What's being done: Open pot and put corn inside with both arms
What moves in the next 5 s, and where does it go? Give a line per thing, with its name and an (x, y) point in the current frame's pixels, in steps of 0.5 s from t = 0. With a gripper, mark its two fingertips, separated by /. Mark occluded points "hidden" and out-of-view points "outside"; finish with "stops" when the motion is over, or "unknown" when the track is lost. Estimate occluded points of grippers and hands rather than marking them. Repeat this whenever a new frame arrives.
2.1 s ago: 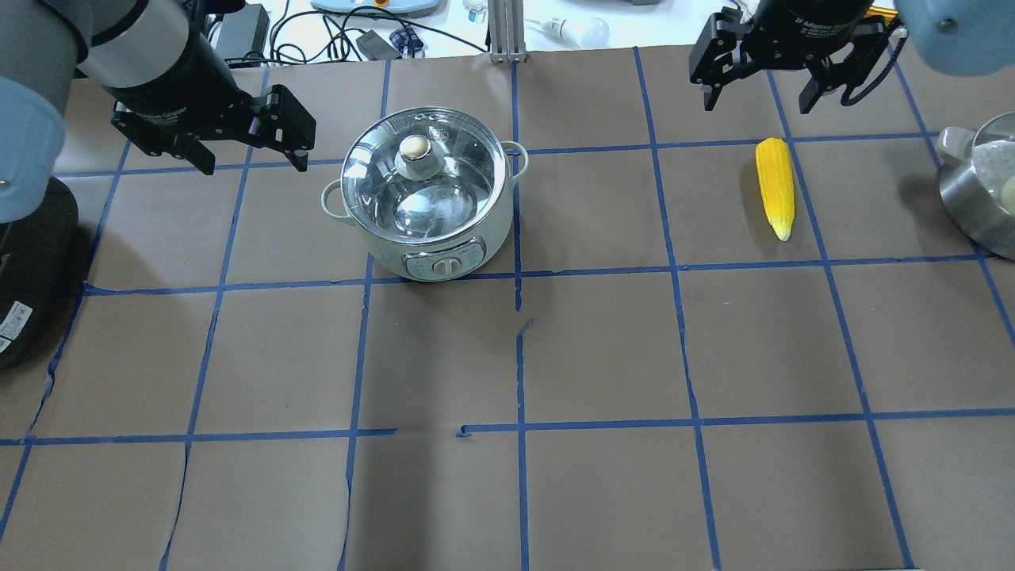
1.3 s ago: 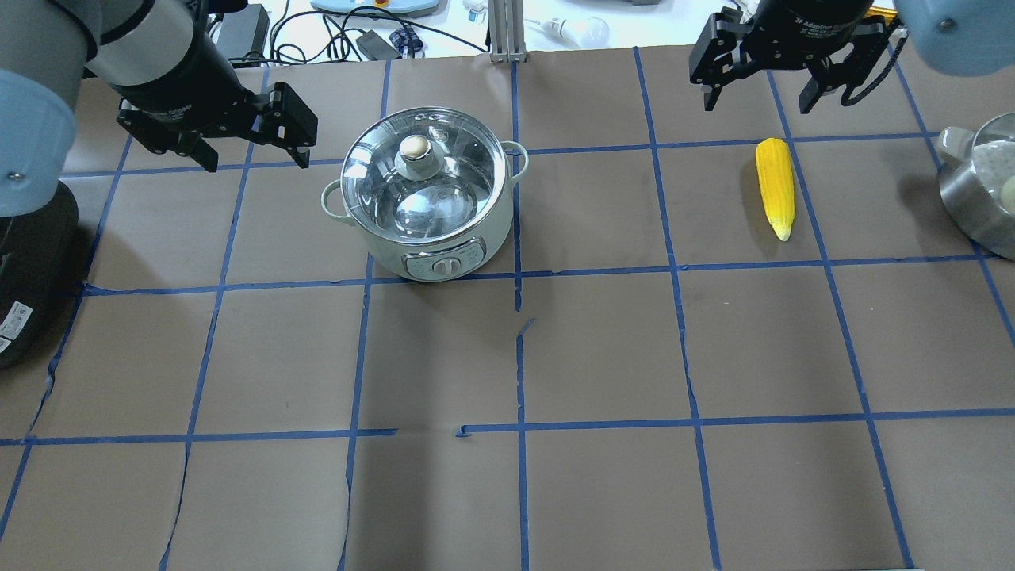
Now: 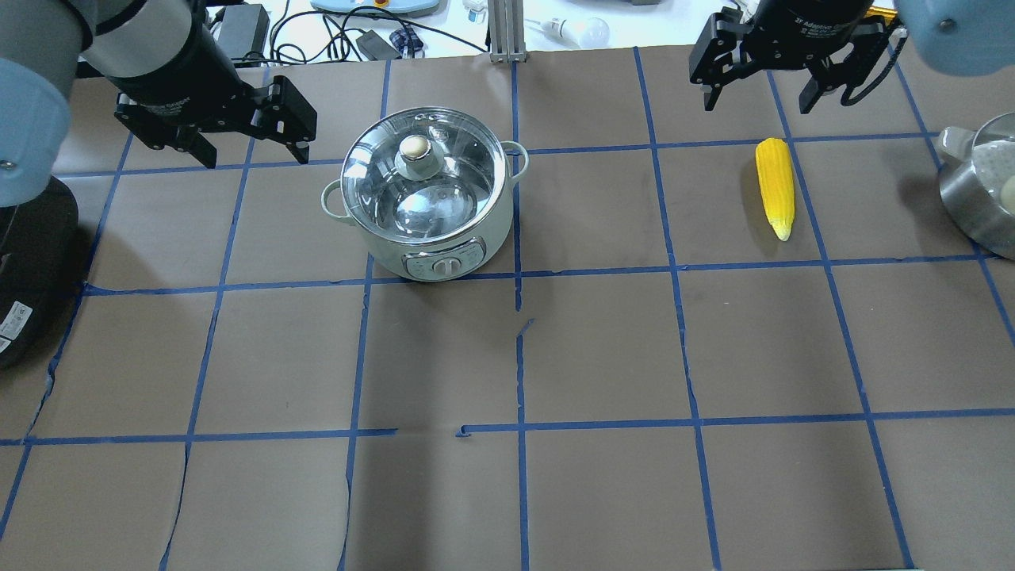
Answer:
glass pot lid: (423, 173) (423, 173) (423, 173) (423, 173) (423, 173) (423, 173) (423, 173) (423, 173) (422, 172) (418, 166) (340, 155)
robot's left gripper: (219, 162)/(304, 156) (221, 158)/(305, 152) (254, 139)/(331, 128) (343, 129)/(411, 116) (382, 132)/(444, 123) (387, 144)/(448, 138) (388, 155)/(445, 147) (394, 154)/(443, 147) (403, 154)/(435, 149) (391, 137)/(424, 131) (300, 126)/(334, 121)
robot's right gripper: (711, 103)/(799, 105) (712, 103)/(800, 106) (713, 103)/(800, 105) (715, 103)/(803, 105) (716, 103)/(803, 105) (715, 102)/(803, 105) (715, 102)/(802, 105) (714, 104)/(801, 106) (713, 104)/(800, 106) (713, 103)/(800, 106) (734, 97)/(819, 100)

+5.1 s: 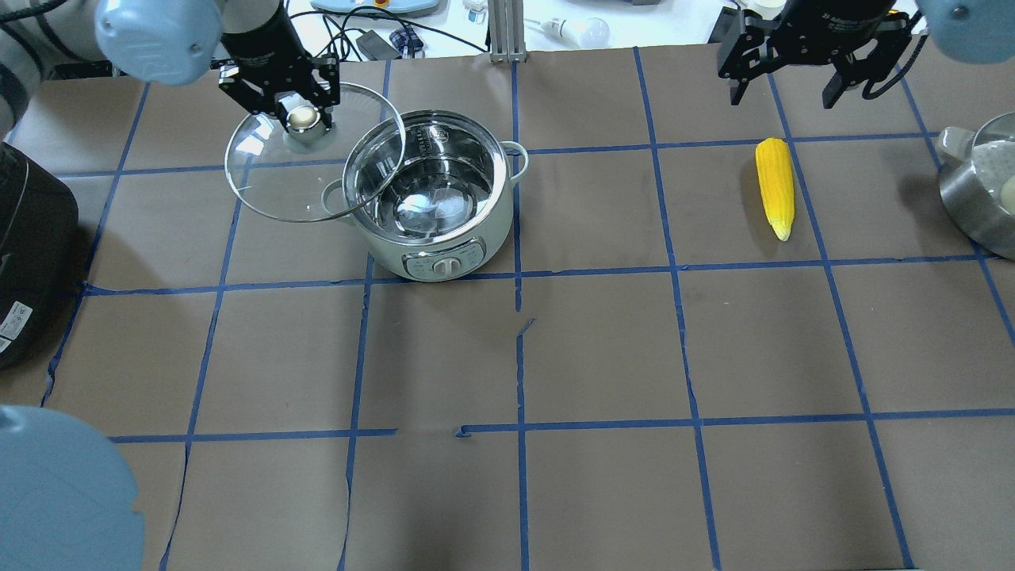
glass pot lid: (314, 152) (257, 193) (203, 233) (207, 255) (213, 273) (216, 280) stops
yellow corn cob: (776, 187) (776, 187) (776, 187) (776, 187) (776, 187) (775, 179) (732, 159) (636, 130) (553, 126) (482, 148) (434, 173)
robot's left gripper: (273, 135)/(306, 131) (182, 184)/(214, 182) (191, 228)/(220, 226) (190, 246)/(219, 244) (193, 257)/(220, 252) (196, 263)/(223, 259) (194, 263)/(221, 258) (188, 261)/(225, 255) (176, 245)/(222, 238) (184, 197)/(238, 190) (165, 178)/(230, 165)
robot's right gripper: (749, 96)/(834, 99) (799, 110)/(873, 113) (780, 143)/(841, 145) (764, 165)/(815, 166) (756, 173)/(801, 174) (761, 172)/(787, 172) (733, 130)/(755, 129) (637, 92)/(659, 88) (524, 103)/(547, 100) (459, 126)/(482, 124) (426, 153)/(449, 154)

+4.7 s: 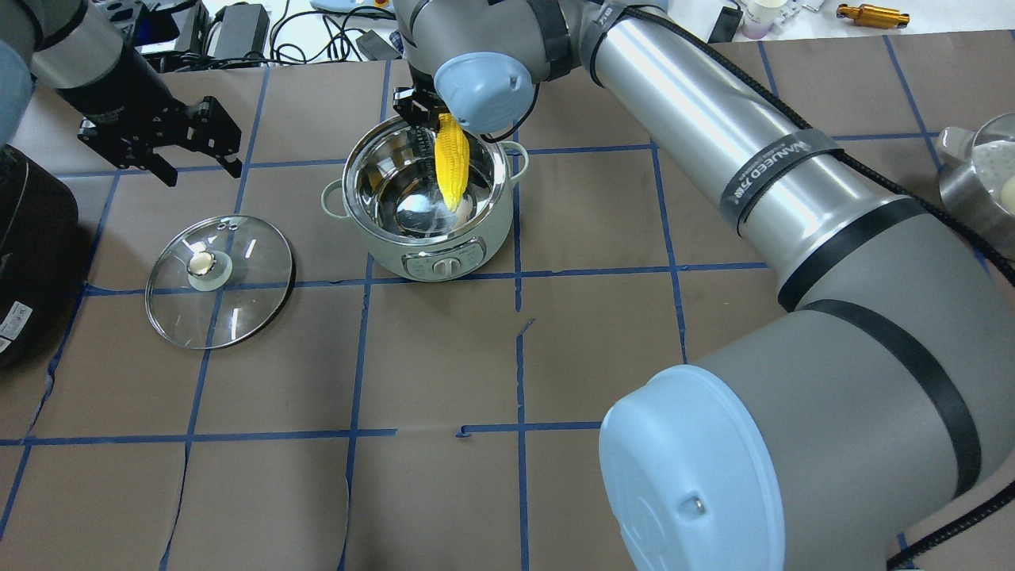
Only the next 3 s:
yellow corn cob: (450, 157) (424, 182) (419, 192) (422, 192) stops
robot's left gripper: (177, 180)/(237, 171) (171, 179)/(239, 165) (210, 188)/(283, 172) (218, 166)/(290, 153) (221, 170)/(291, 166) stops
robot's right gripper: (443, 138)/(465, 138) (417, 162)/(440, 163) (412, 171)/(434, 172) (410, 176)/(439, 177) (405, 152)/(465, 150) (503, 107)/(571, 107) (625, 139)/(706, 142)

